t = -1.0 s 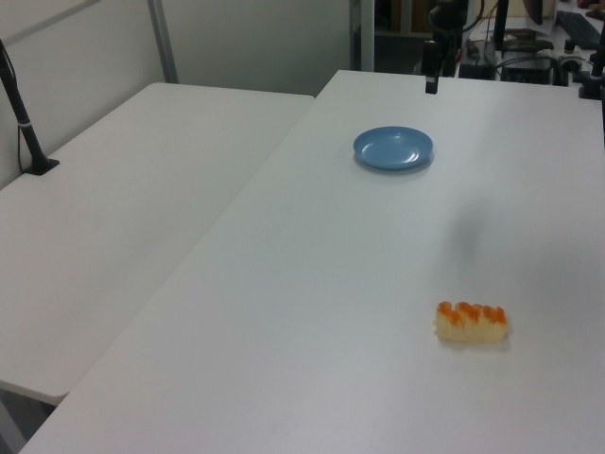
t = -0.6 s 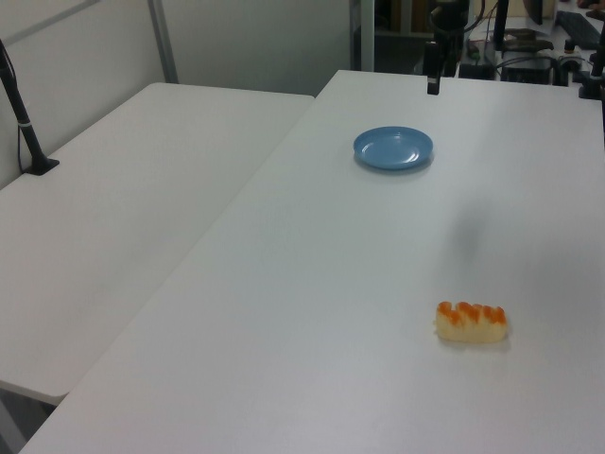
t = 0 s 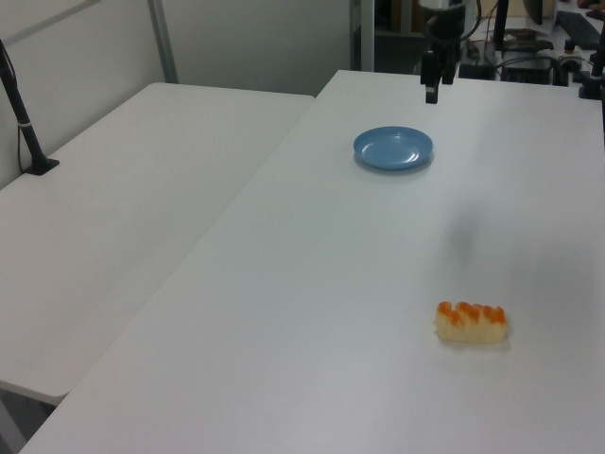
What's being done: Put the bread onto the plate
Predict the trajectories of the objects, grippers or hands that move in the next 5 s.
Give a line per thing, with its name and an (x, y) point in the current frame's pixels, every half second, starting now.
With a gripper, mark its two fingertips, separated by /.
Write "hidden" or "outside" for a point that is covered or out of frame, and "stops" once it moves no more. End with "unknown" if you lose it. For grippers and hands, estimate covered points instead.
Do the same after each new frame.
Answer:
bread with orange top: (471, 323) (471, 323) (471, 323) (471, 323) (472, 324) (464, 233) (434, 141) (404, 138) (404, 127) (396, 145) (391, 145)
gripper: (447, 86)/(432, 104) (432, 155)/(429, 178) (446, 237)/(449, 267) (463, 297)/(468, 335) (465, 321)/(470, 346) (459, 239)/(461, 250) (427, 137)/(426, 144) (401, 135)/(396, 142) (403, 122)/(397, 130) (396, 137)/(387, 150) (401, 94)/(385, 113)

